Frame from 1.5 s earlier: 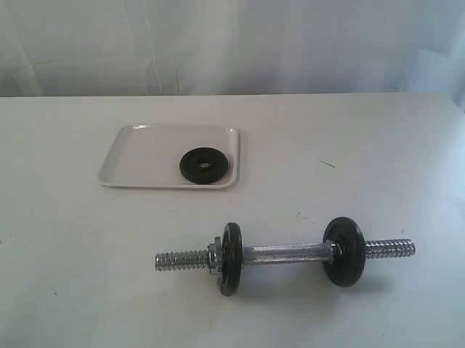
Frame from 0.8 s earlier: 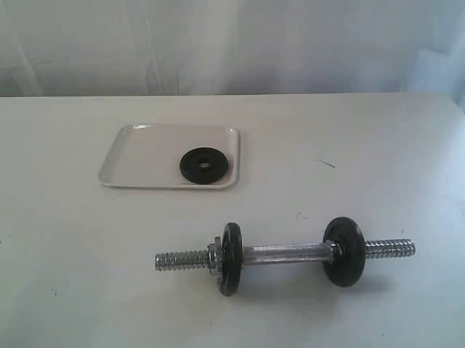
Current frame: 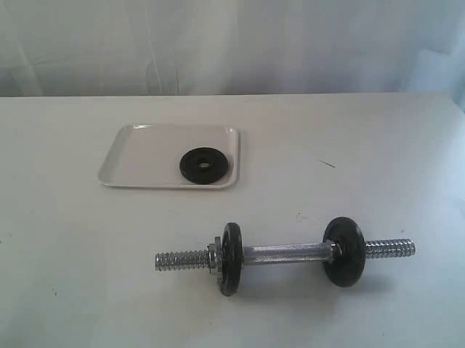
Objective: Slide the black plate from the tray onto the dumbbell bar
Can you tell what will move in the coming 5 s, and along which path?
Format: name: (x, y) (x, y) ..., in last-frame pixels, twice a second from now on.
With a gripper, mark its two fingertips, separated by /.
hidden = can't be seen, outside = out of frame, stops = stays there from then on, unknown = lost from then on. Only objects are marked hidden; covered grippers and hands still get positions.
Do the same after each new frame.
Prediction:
robot's right gripper: outside outside outside outside outside outside (427, 87)/outside (352, 137)/(397, 160) (307, 162)/(353, 187) (261, 215)/(310, 239) (276, 233)/(323, 261)

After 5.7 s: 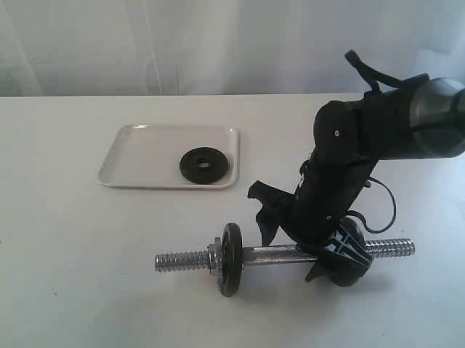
chrome dumbbell with black plates: (286, 254) (286, 254) (288, 254) (291, 253) (293, 253) (316, 254) (331, 246) (333, 239) (331, 231) (332, 227) (332, 225)
robot's right gripper: (265, 250)/(307, 279) (267, 249)/(306, 277) (272, 245)/(302, 267) (278, 247)/(307, 263) (285, 251)/(316, 258) (303, 253)/(322, 246) (305, 251)/(317, 236) (305, 253)/(309, 236) (309, 243)/(314, 227) (299, 238)/(308, 214) (293, 238)/(298, 224)

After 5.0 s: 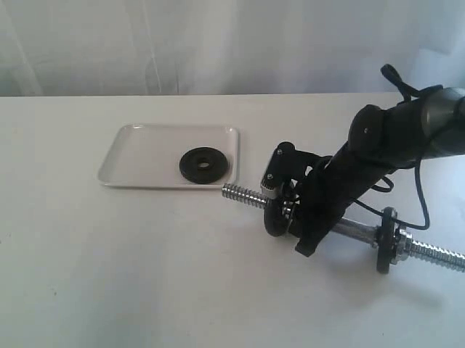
chrome dumbbell with black plates: (332, 225) (331, 229) (331, 235) (325, 226) (320, 217) (319, 211) (336, 212) (346, 214) stops
robot's left gripper: outside outside (28, 116)/(47, 114) (74, 129)/(97, 126) (101, 142)/(129, 141) (105, 131)/(133, 130) (144, 140)/(174, 140) (183, 141)/(211, 151) (182, 148)/(211, 166) (190, 153)/(225, 175) (201, 145)/(236, 168)
robot's right gripper: (293, 238)/(298, 224) (293, 241)/(298, 226) (284, 244)/(288, 229) (278, 232)/(281, 216) (276, 217)/(280, 201) (277, 217)/(280, 201) (296, 215)/(300, 199) (307, 219)/(312, 204) stops

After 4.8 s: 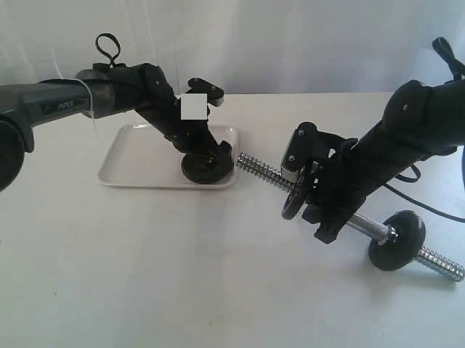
black weight plate: (206, 166) (202, 165) (199, 166) (192, 165) (189, 165) (190, 162) (193, 158) stops
robot's left gripper: (198, 143)/(233, 166) (198, 147)/(233, 171) (194, 147)/(226, 175) (179, 146)/(213, 174) (164, 139)/(205, 163) (168, 155)/(215, 168) (171, 154)/(218, 164) (175, 150)/(222, 158) (172, 152)/(219, 161) (173, 136)/(219, 149) (170, 142)/(217, 152)

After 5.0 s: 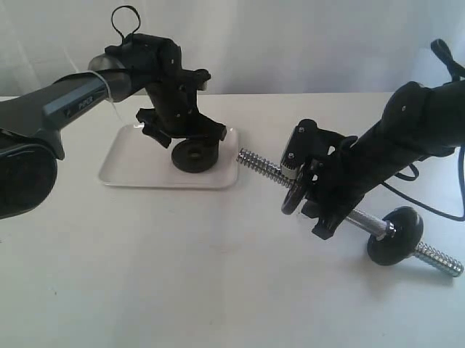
black weight plate: (195, 155) (195, 156) (195, 156) (193, 158) (191, 161) (188, 164) (192, 146) (199, 113) (205, 87) (201, 116) (204, 121)
chrome dumbbell with black plates: (344, 212) (344, 211) (344, 210) (344, 210) (344, 209) (344, 208) (344, 205) (345, 201) (341, 196) (331, 192) (331, 192)
robot's left gripper: (170, 142)/(217, 152) (173, 139)/(220, 148) (178, 142)/(223, 155) (174, 149)/(220, 163) (172, 153)/(217, 166) (168, 153)/(214, 168) (179, 140)/(227, 143) (192, 132)/(231, 115) (210, 95)/(225, 57) (201, 128)/(215, 92) (206, 139)/(220, 105)
robot's right gripper: (306, 214)/(311, 199) (306, 212)/(312, 197) (306, 211)/(312, 197) (306, 210)/(312, 196) (306, 209)/(312, 195) (306, 209)/(312, 194) (306, 207)/(312, 192) (306, 205)/(312, 191) (300, 196)/(306, 182) (296, 191)/(302, 177) (296, 189)/(302, 174)

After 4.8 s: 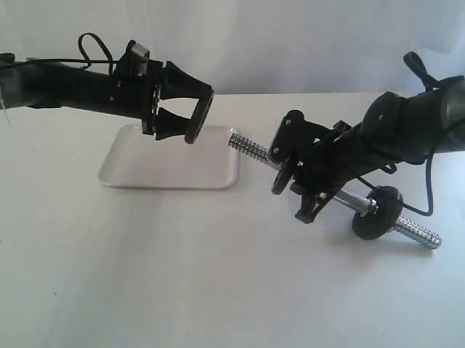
black weight plate: (199, 117) (211, 126) (221, 133) (223, 137) (216, 138) (218, 132) (223, 133) (227, 134) (231, 140) (249, 153) (262, 162)
robot's left gripper: (200, 129)/(214, 94) (221, 140)/(234, 106) (227, 145)/(242, 114) (224, 144)/(239, 115) (218, 149)/(230, 117) (220, 141)/(230, 111) (229, 142)/(241, 113) (232, 144)/(243, 116) (230, 148)/(245, 124) (249, 156)/(266, 133) (266, 168)/(284, 146)

